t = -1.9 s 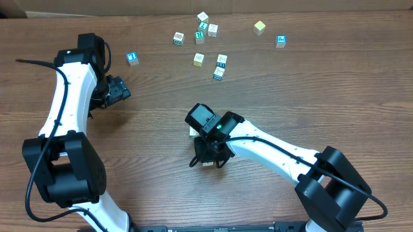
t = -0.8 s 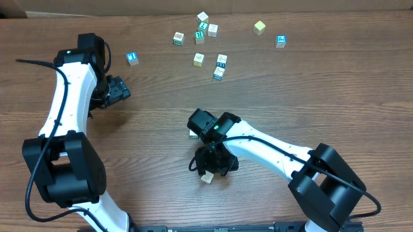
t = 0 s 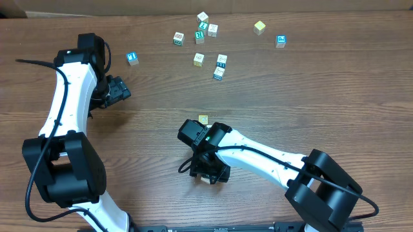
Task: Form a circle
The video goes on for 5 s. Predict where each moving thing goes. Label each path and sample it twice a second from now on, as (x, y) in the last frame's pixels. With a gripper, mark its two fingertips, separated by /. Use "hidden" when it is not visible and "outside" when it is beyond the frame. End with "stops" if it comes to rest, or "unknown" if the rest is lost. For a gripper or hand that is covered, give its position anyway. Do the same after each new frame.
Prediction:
pale wooden block: (206, 178) (207, 177) (206, 170) (205, 159) (205, 150) stops
robot's left gripper: (92, 115)/(121, 100) (92, 115)/(121, 100) (92, 115)/(121, 100) (92, 115)/(121, 100) (92, 115)/(121, 100) (92, 115)/(121, 100) (92, 115)/(121, 100) (93, 108)/(121, 93) (106, 97)/(125, 88) (149, 110)/(168, 109) (163, 136)/(185, 139)
robot's right gripper: (198, 176)/(217, 179) (201, 176)/(216, 180) (205, 177)/(212, 179) (206, 156)/(212, 158) (203, 150)/(210, 152) (199, 147)/(215, 151) (211, 109)/(236, 116) (248, 87)/(274, 102) stops

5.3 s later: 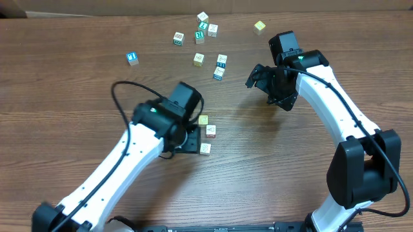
robot's left gripper: (177, 145)/(196, 145) (190, 144)/(209, 145) (195, 152)/(209, 153) (197, 150)/(211, 150) (200, 151)/(211, 151) (200, 150)/(208, 150) (198, 148)/(208, 148) stops
robot's right gripper: (250, 86)/(276, 101) (250, 84)/(276, 100) (277, 78)/(300, 98) stops

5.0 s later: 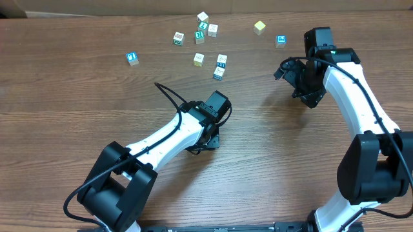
robot's left gripper: (197, 145)/(207, 144) (199, 145)/(205, 144) (198, 144)/(205, 144) (197, 142)/(204, 142) (196, 142)/(205, 142) (197, 142)/(205, 142) (190, 143)/(207, 143) (160, 114)/(183, 111) (129, 117)/(160, 106) stops

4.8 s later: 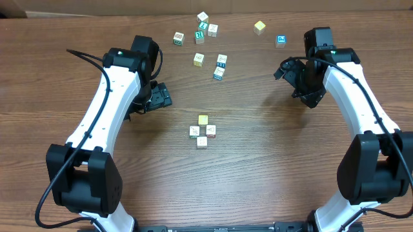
robot's left gripper: (130, 117)/(161, 106) (135, 95)/(166, 84) (138, 81)/(171, 77) (151, 90)/(181, 93) (145, 110)/(175, 115) (135, 125)/(165, 128) (121, 139)/(151, 137) (110, 139)/(141, 134) stops
robot's right gripper: (278, 78)/(302, 98) (278, 78)/(302, 98) (278, 78)/(302, 98) (278, 78)/(302, 98) (278, 78)/(302, 98) (278, 78)/(302, 98) (278, 78)/(302, 98) (278, 78)/(302, 98) (278, 78)/(302, 98) (286, 81)/(311, 100) (280, 87)/(309, 93)

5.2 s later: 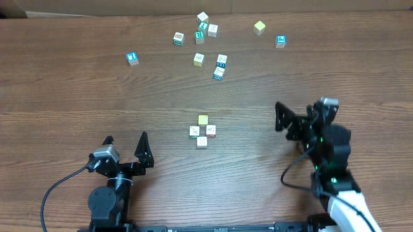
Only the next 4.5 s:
robot's right gripper: (279, 102)/(307, 104) (284, 127)/(311, 129) (285, 133)/(313, 134) (292, 130)/(321, 128) stops

